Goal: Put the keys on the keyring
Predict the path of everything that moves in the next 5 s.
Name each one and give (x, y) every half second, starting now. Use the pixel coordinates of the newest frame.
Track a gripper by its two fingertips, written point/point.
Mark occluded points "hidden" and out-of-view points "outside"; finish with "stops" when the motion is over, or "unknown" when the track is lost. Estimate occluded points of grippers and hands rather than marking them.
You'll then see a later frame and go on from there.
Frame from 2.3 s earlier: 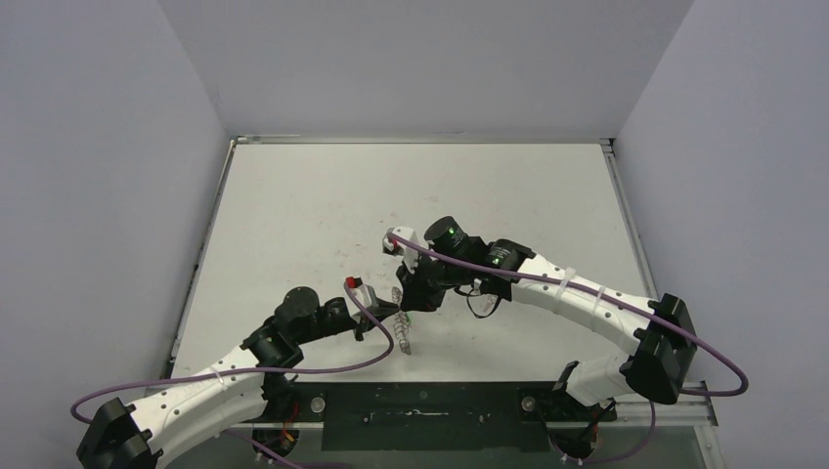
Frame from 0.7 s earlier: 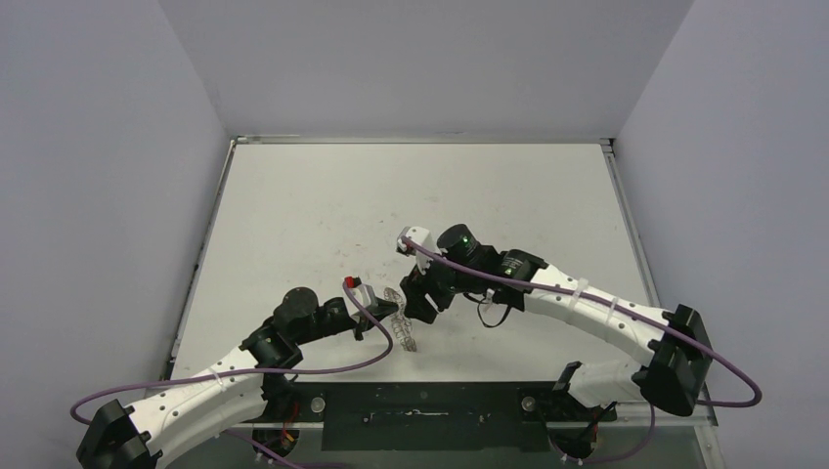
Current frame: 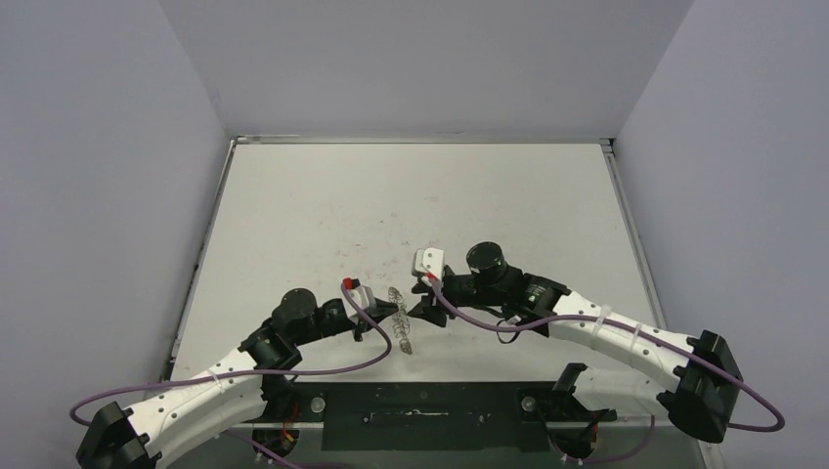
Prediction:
robot's right gripper: (408, 311)/(411, 294) (404, 312)/(404, 301) (401, 311)/(401, 311) (403, 309)/(403, 309) (410, 304)/(410, 304) (410, 311)/(410, 311) (412, 313)/(412, 313) (412, 311)/(413, 306) (409, 308)/(411, 293) (412, 300)/(413, 286) (407, 309)/(405, 298)

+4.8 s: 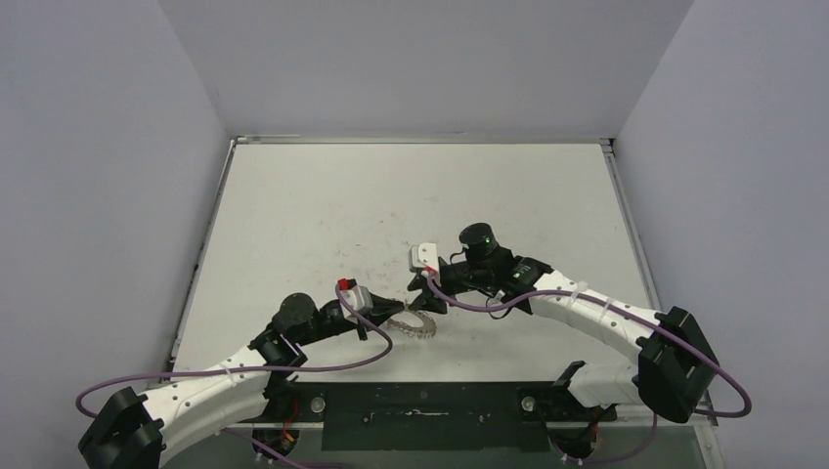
robot's right gripper: (408, 306)/(407, 292) (405, 308)/(404, 299) (404, 303)/(404, 303) (405, 304)/(405, 304) (412, 307)/(412, 307) (409, 311)/(409, 311) (408, 311)/(408, 311) (406, 312)/(407, 306) (419, 314)/(420, 298) (405, 314)/(405, 304) (405, 310)/(405, 310)

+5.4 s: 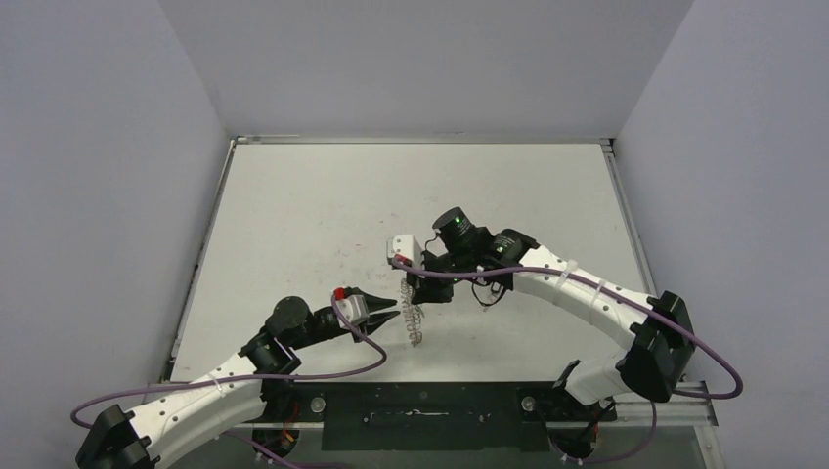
large metal keyring with small rings: (412, 312) (411, 330) (411, 330) (413, 330) (411, 328) (409, 326) (408, 326) (408, 328) (408, 328) stops
robot's right gripper: (411, 301)/(411, 301) (410, 309)/(410, 309) (410, 313)/(410, 313) (411, 315)/(411, 315) (411, 315)/(413, 294) (410, 297)/(426, 262) (417, 315)/(427, 275) (416, 318)/(418, 296) (410, 319)/(410, 305) (405, 314)/(405, 314) (408, 313)/(408, 313)

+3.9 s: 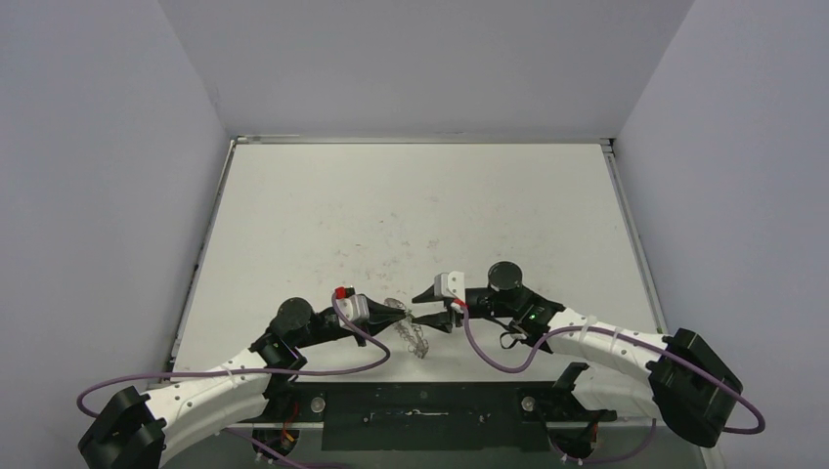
robot's right gripper: (411, 319)/(411, 305) (404, 314)/(404, 313) (407, 313)/(407, 313) (417, 316)/(417, 316) (416, 320)/(416, 320) (412, 321)/(412, 321) (412, 323)/(412, 321) (418, 335)/(415, 291) (413, 301)/(422, 261) (414, 310)/(415, 289) (409, 319)/(408, 309)

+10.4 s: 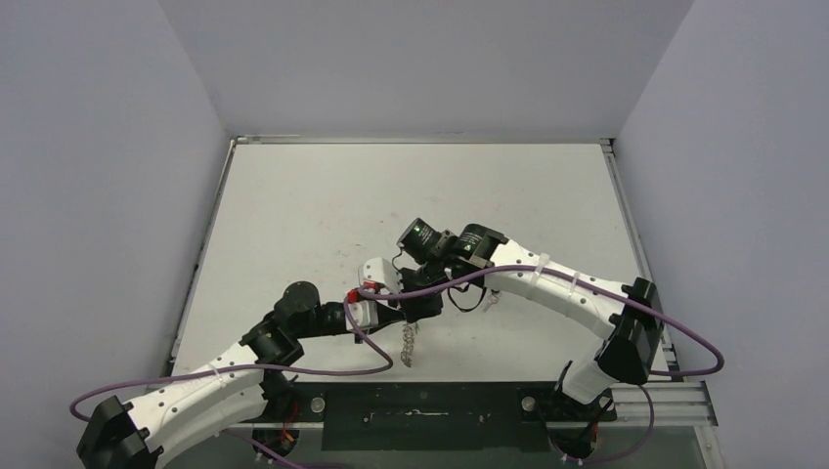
robot's left gripper: (408, 317)/(408, 317) (402, 314)/(403, 318) (395, 310)/(397, 317) (392, 310)/(394, 317) (394, 315)/(396, 322) stops
robot's right gripper: (407, 321)/(407, 321) (403, 322)/(403, 322) (399, 322)/(399, 322) (399, 323)/(399, 322) (396, 321)/(396, 321) (397, 322)/(397, 322) (398, 323)/(398, 323) (397, 322)/(397, 321) (396, 332)/(393, 308) (406, 315)/(404, 303) (399, 315)/(399, 310)

